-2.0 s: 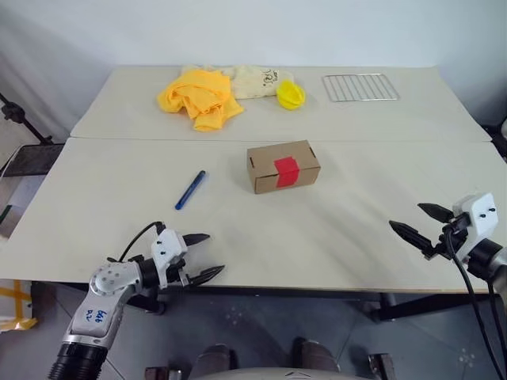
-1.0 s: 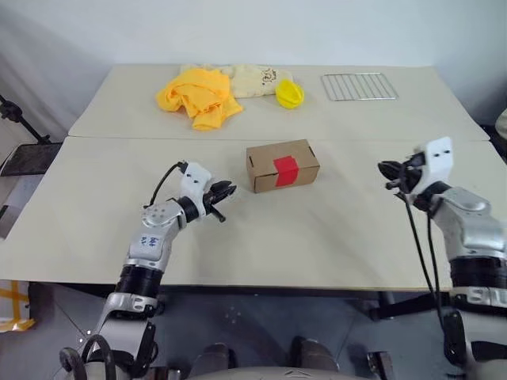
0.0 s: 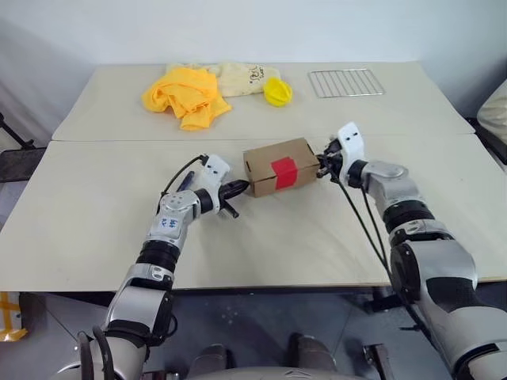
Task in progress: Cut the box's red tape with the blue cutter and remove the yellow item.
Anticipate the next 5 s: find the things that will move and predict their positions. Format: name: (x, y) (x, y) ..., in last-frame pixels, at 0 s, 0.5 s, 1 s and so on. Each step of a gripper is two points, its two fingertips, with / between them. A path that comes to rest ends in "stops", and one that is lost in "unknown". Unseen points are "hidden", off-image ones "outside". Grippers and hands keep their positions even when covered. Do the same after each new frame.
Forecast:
cardboard box with red tape: (281, 167) (290, 183) (283, 185) (284, 184) (281, 184) (306, 200) (308, 202) (315, 204) (318, 206) (319, 210) (319, 212)
blue cutter: (181, 189) (185, 189) (183, 189) hidden (187, 188) (185, 188) (188, 187) hidden (199, 184) stops
left gripper: (248, 182)/(250, 184) (282, 218)/(283, 221) (271, 220)/(272, 223) (238, 197)/(239, 199) (276, 215)/(277, 217) (303, 228)/(304, 230) (265, 211)/(266, 213) (245, 188)/(247, 191) (273, 184)/(274, 186) (279, 190)/(280, 193) (275, 193)/(276, 197)
right gripper: (318, 156)/(317, 159) (307, 146)/(306, 149) (335, 124)/(334, 128) (334, 170)/(332, 173) (301, 166)/(299, 169) (336, 185)/(334, 188) (360, 174)/(358, 178) (375, 189)/(373, 192) (359, 222)/(357, 224) (355, 230)/(353, 232) (370, 232)/(367, 236)

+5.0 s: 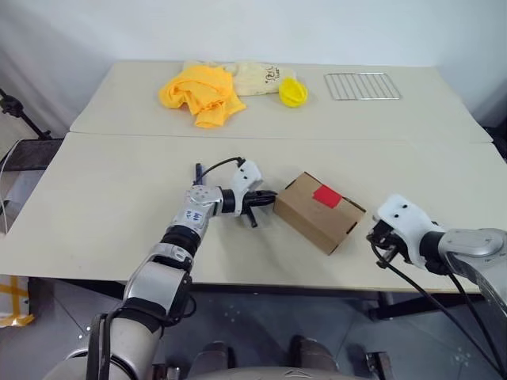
blue cutter: (199, 184) (197, 185) (198, 184) (199, 184) (200, 184) (201, 183) (203, 182) (195, 183) (193, 184) (185, 181) (185, 189)
left gripper: (277, 194)/(278, 197) (236, 184)/(251, 201) (200, 181)/(226, 199) (181, 182)/(211, 192) (168, 185)/(200, 186) (184, 190)/(204, 192) (191, 193)/(205, 194) (185, 194)/(196, 195) (184, 194)/(193, 196) (180, 195)/(187, 197) (175, 201)/(180, 205)
right gripper: (368, 235)/(367, 237) (386, 190)/(368, 209) (387, 166)/(363, 192) (375, 164)/(356, 193) (364, 163)/(349, 193) (362, 166)/(347, 197) (361, 167)/(345, 198) (362, 166)/(347, 197) (363, 164)/(348, 195) (363, 164)/(348, 194) (367, 162)/(351, 192)

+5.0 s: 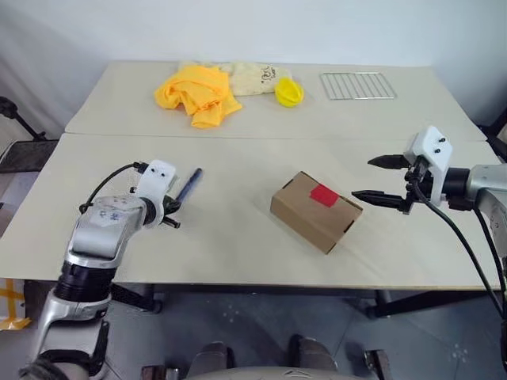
blue cutter: (185, 190) (212, 241) (243, 260) stops
left gripper: (175, 202)/(180, 205) (191, 243)/(193, 250) (222, 255)/(221, 262) stops
right gripper: (367, 162)/(351, 192) (345, 171)/(334, 209) (283, 230)/(281, 242) (265, 257)/(264, 263) (262, 261)/(260, 266) (253, 260)/(251, 266) (233, 260)/(231, 266) (228, 259)/(226, 264) (246, 253)/(246, 256) (246, 256)/(246, 261) (233, 255)/(232, 260)

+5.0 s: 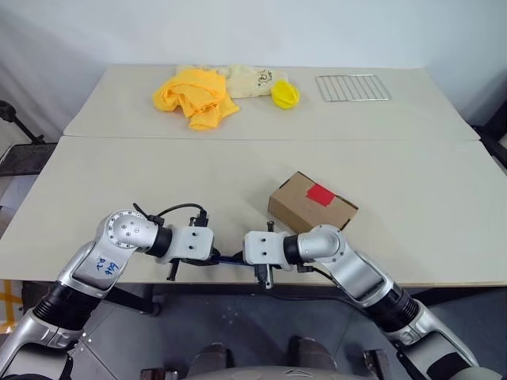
blue cutter: (244, 260) (219, 212) (236, 172) (260, 143) (260, 143) (261, 142) (304, 120) (361, 140) (367, 151) (367, 162) (349, 179)
left gripper: (220, 253)/(219, 263) (200, 211)/(201, 218) (215, 172)/(217, 180) (237, 143)/(240, 153) (237, 143)/(240, 153) (238, 142)/(241, 153) (199, 116)/(218, 154) (276, 139)/(288, 170) (298, 168)/(302, 179) (301, 191)/(303, 195) (299, 199)/(301, 203)
right gripper: (233, 255)/(232, 260) (292, 170)/(282, 192) (285, 149)/(275, 166) (265, 139)/(262, 146) (263, 140)/(261, 146) (268, 138)/(266, 143) (315, 116)/(314, 121) (376, 139)/(375, 143) (380, 150)/(379, 155) (379, 161)/(377, 166) (360, 178)/(359, 183)

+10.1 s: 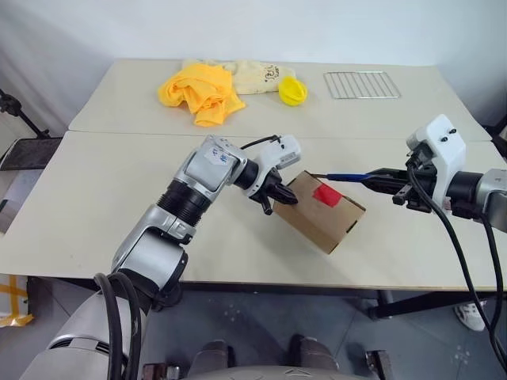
cardboard box with red tape: (319, 211) (319, 211) (318, 215) (317, 220) (317, 222) (317, 223) (315, 220) (315, 220) (313, 222) (313, 218) (313, 215)
blue cutter: (351, 177) (348, 177) (349, 180) (351, 184) (353, 193) (361, 206) (381, 213) (408, 164) (402, 189) (398, 212) (393, 224)
left gripper: (297, 199)/(298, 203) (298, 199)/(299, 203) (297, 203)/(298, 206) (296, 207)/(297, 211) (295, 208)/(296, 212) (295, 208)/(296, 212) (294, 206)/(294, 210) (286, 203)/(287, 207) (295, 207)/(295, 211) (296, 208)/(297, 211) (299, 208)/(300, 211)
right gripper: (362, 177)/(360, 181) (356, 175)/(354, 180) (358, 177)/(356, 182) (361, 179)/(360, 185) (364, 189)/(363, 195) (371, 202)/(370, 208) (393, 209)/(392, 215) (421, 165)/(419, 171) (414, 198)/(407, 200) (411, 223)/(391, 222) (410, 237)/(378, 234)

